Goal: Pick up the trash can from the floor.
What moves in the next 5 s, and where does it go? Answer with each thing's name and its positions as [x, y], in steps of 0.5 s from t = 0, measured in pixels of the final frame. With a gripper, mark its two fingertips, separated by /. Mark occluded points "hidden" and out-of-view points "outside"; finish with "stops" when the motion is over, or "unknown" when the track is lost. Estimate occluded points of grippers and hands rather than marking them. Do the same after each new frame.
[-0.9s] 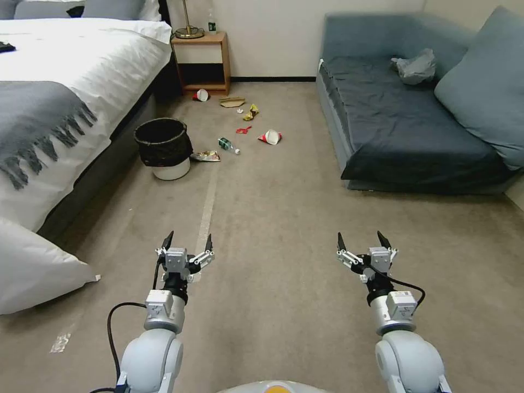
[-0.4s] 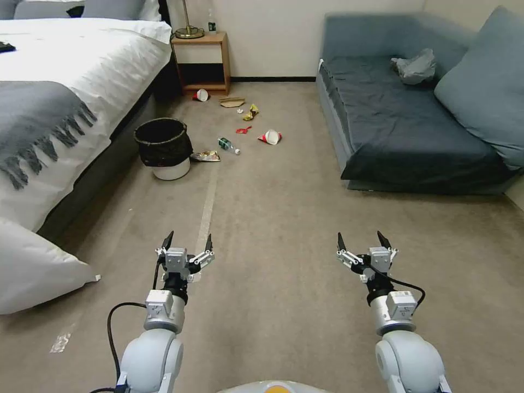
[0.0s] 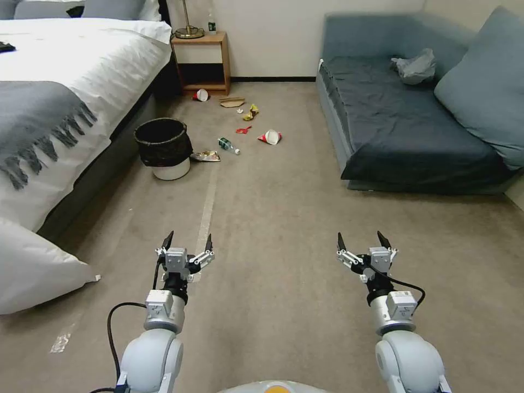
white trash can with black liner: [165, 148] [165, 148] [174, 146] [183, 145] [193, 143] [204, 142] [212, 143] [209, 157] [203, 173] [197, 196] [191, 217]
robot's left gripper: [172, 231]/[210, 233] [174, 228]/[213, 228] [172, 218]/[213, 214] stops
robot's right gripper: [379, 232]/[341, 233] [372, 232]/[334, 235] [313, 241]/[275, 253] [310, 240]/[272, 252] [309, 240]/[272, 253] [308, 240]/[271, 253] stops

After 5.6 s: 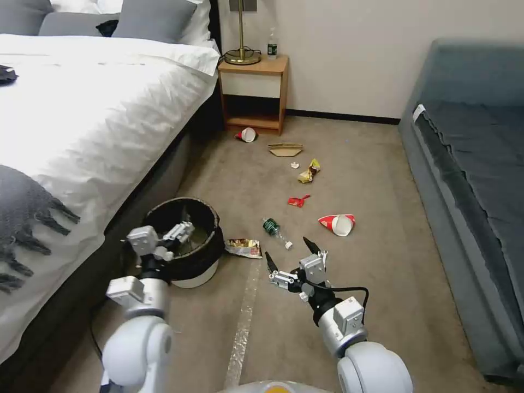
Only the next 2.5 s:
robot's left gripper: [147, 213]/[188, 205] [105, 221]/[141, 206] [133, 239]/[162, 225] [149, 239]/[166, 230] [151, 238]/[156, 236] [147, 230]/[149, 229]

